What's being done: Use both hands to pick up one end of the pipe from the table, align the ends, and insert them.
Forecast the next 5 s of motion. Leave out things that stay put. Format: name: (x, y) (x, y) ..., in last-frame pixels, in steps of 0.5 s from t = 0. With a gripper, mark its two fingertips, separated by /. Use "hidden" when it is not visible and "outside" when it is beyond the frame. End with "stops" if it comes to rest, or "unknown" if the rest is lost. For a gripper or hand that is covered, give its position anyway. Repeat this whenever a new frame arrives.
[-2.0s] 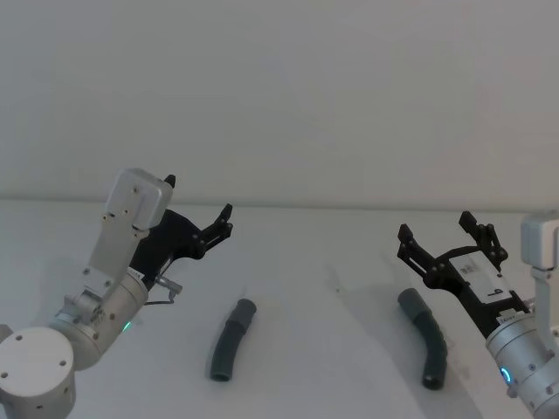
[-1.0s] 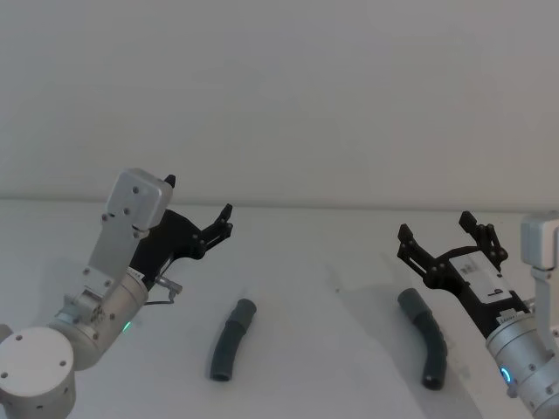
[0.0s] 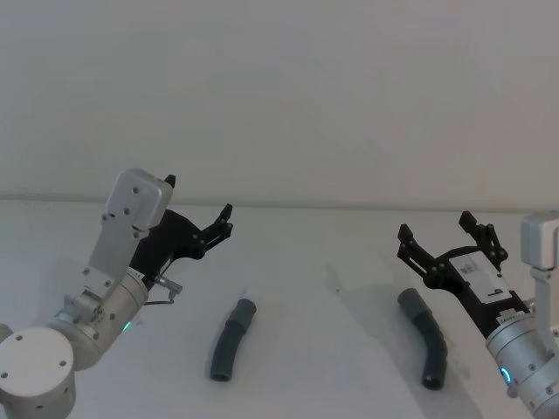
robot's left gripper: (187, 175)/(242, 207) (187, 175)/(242, 207) (188, 183)/(241, 216) (189, 216)/(240, 252) (214, 258)/(261, 298) (226, 277)/(273, 318) (226, 298)/(273, 334) (224, 305)/(272, 339) (221, 302)/(269, 333) (220, 297)/(267, 326) (220, 297)/(267, 326)

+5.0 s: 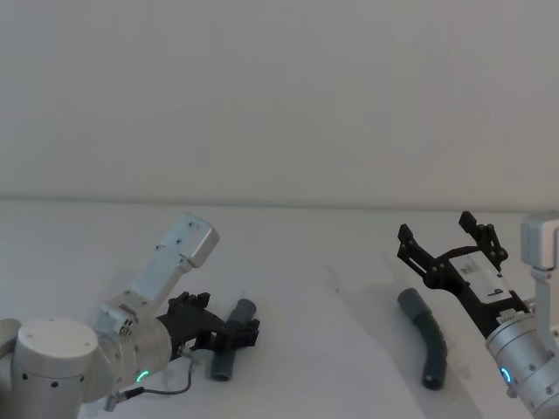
gray hose with white connector: (234, 334) (227, 331) (218, 325) stops
robot's left gripper: (220, 297)/(267, 326) (226, 299)/(263, 323) (235, 306)/(252, 316) stops
robot's right gripper: (404, 227)/(463, 213) (404, 227)/(463, 213) (404, 227)/(463, 213) (404, 228)/(463, 214) (397, 251)/(454, 233) (397, 284)/(454, 265) (399, 308)/(456, 288) (400, 323)/(457, 302) (401, 329)/(456, 310) (402, 330)/(457, 313) (401, 330)/(456, 315)

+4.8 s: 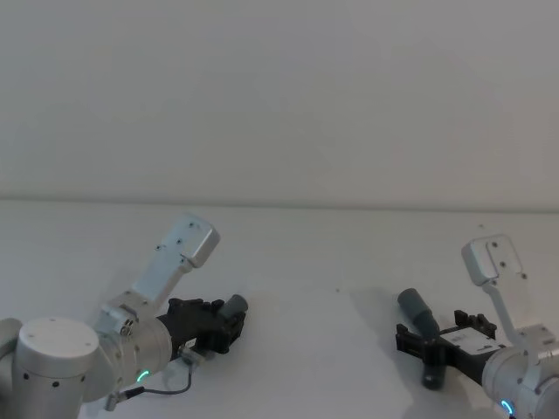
gray hose with white connector: (218, 325) (218, 325) (218, 325) (218, 325) (218, 325) (227, 309) (229, 298) (231, 290) (238, 289) (244, 298) (247, 306)
gray hose with open socket: (428, 336) (428, 336) (429, 336) (430, 335) (431, 334) (438, 317) (447, 314) (451, 315) (435, 317) (418, 326) (403, 339)
robot's left gripper: (235, 306)/(251, 316) (235, 306)/(251, 316) (235, 306)/(251, 316) (235, 306)/(251, 316) (235, 306)/(251, 316) (243, 294)/(260, 306) (256, 278)/(271, 294) (255, 269)/(268, 288) (266, 270)/(276, 291) (276, 282)/(283, 306) (280, 293)/(285, 317)
robot's right gripper: (402, 330)/(457, 314) (401, 330)/(456, 315) (408, 328)/(447, 317) (421, 325)/(436, 321) (421, 325)/(436, 321) (425, 308)/(441, 303) (437, 298)/(452, 290) (438, 305)/(450, 294) (418, 310)/(430, 295) (400, 320)/(410, 304) (385, 335)/(394, 317)

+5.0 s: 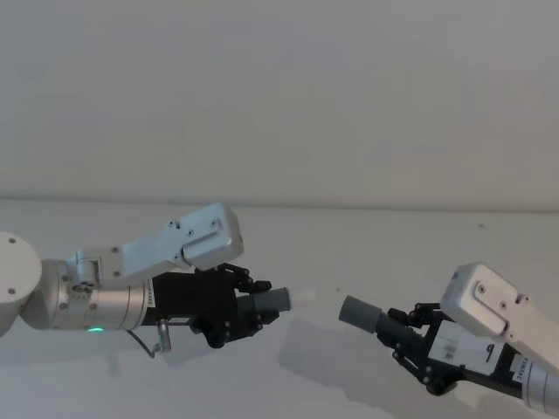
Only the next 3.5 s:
gray hose with white connector: (247, 306) (250, 312) (251, 314) (252, 318) (254, 323) (257, 328) (259, 334) (261, 337)
gray hose with open socket: (403, 339) (393, 348) (392, 353) (390, 357) stops
robot's left gripper: (280, 293)/(285, 317) (284, 299)/(288, 323) (286, 301)/(289, 326) (286, 307)/(289, 332) (288, 312)/(290, 337) (291, 318)/(293, 344) (295, 324)/(296, 350) (298, 333)/(299, 359)
robot's right gripper: (385, 335)/(394, 317) (374, 348)/(382, 329) (373, 354)/(380, 335) (371, 358)/(378, 339) stops

